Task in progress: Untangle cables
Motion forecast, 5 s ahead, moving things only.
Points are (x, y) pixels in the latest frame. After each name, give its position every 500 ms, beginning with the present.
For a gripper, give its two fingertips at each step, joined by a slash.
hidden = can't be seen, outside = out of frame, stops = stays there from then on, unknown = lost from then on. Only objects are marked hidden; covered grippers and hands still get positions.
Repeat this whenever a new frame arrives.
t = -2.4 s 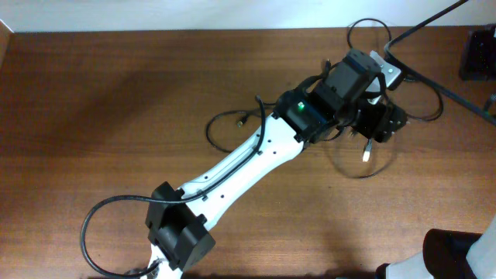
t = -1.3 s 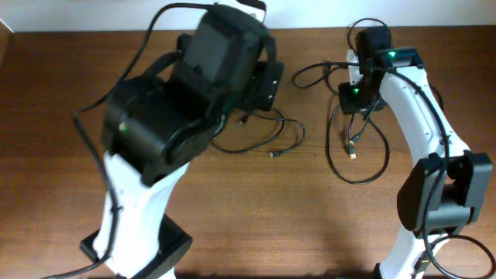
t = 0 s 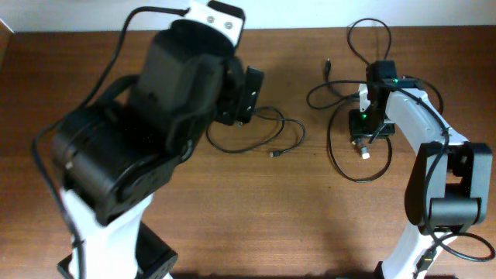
black cable with white plug: (359, 141) (359, 141) (417, 104) (468, 96) (480, 120) (481, 112) (486, 131) (479, 126) stops
robot's left gripper: (188, 55)/(248, 72) (183, 59)/(243, 77) (174, 62)/(235, 80) (182, 67)/(238, 85) (210, 79)/(262, 101) (219, 86)/(273, 107) (225, 86)/(275, 107) (224, 86)/(274, 106) (212, 79)/(271, 102) (188, 74)/(255, 96) (92, 89)/(158, 90)
robot's right gripper: (352, 134)/(369, 134) (341, 123)/(370, 123) (374, 124)/(374, 125) outside outside outside outside (489, 98)/outside (408, 51)/(445, 57) (302, 113)/(333, 100) (264, 136)/(291, 116)

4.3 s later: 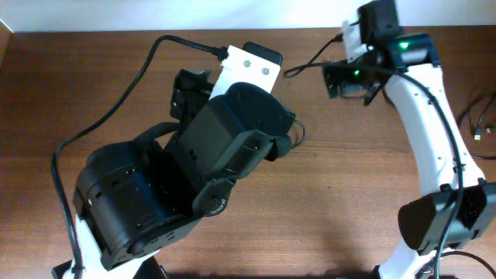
thin coiled black cable: (256, 130) (256, 130) (256, 130) (256, 130) (256, 130) (255, 128) (254, 127) (256, 123) (267, 103) (304, 84) (428, 64)
robot's left gripper: (209, 78)/(273, 103) (116, 75)/(187, 83) (70, 104)/(139, 99) (70, 109)/(139, 104) (75, 109)/(143, 106) (69, 115)/(138, 110) (72, 115)/(140, 111) (73, 115)/(140, 111) (73, 115)/(139, 111) (78, 115)/(142, 112) (78, 115)/(141, 112)
robot's right gripper: (329, 84)/(366, 73) (273, 133)/(302, 114) (253, 145)/(278, 124) (265, 104)/(293, 92) (257, 127)/(285, 112) (260, 128)/(286, 111) (263, 111)/(279, 83) (262, 125)/(276, 102) (261, 120)/(262, 120) (321, 73)/(321, 73) (465, 70)/(465, 70)

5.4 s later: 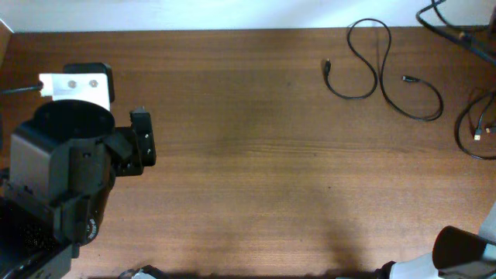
thin coiled black cable: (473, 33) (463, 99) (475, 161) (487, 223) (490, 230) (491, 229) (491, 228) (491, 228) (491, 228) hidden (491, 228)
robot's left gripper: (81, 115)/(140, 112) (75, 114)/(136, 112) (67, 120)/(129, 116) (68, 120)/(127, 116) (69, 120)/(127, 116) (69, 120)/(126, 116) (88, 107)/(147, 106) (92, 101)/(160, 101) stops
robot's right gripper: outside (493, 129)/(493, 129) outside outside outside outside (430, 100)/(473, 110) (391, 66)/(443, 53) (390, 68)/(441, 56) (398, 58)/(453, 44) (395, 131)/(460, 119)

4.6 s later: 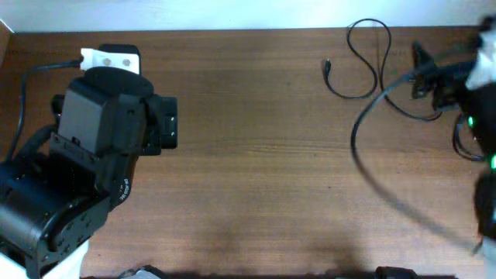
robot's left gripper: (92, 102)/(160, 102) (93, 102)/(160, 102) (93, 102)/(160, 102) (93, 102)/(160, 102) (93, 102)/(160, 102) (102, 66)/(170, 60) (140, 48)/(201, 45) (160, 135)/(207, 142) (130, 153)/(178, 158) (146, 169)/(187, 171) (146, 169)/(187, 171)
robot's right gripper: (414, 45)/(481, 27) (391, 144)/(454, 134) (385, 163)/(446, 158) (362, 167)/(407, 160) (359, 171)/(402, 164) stops

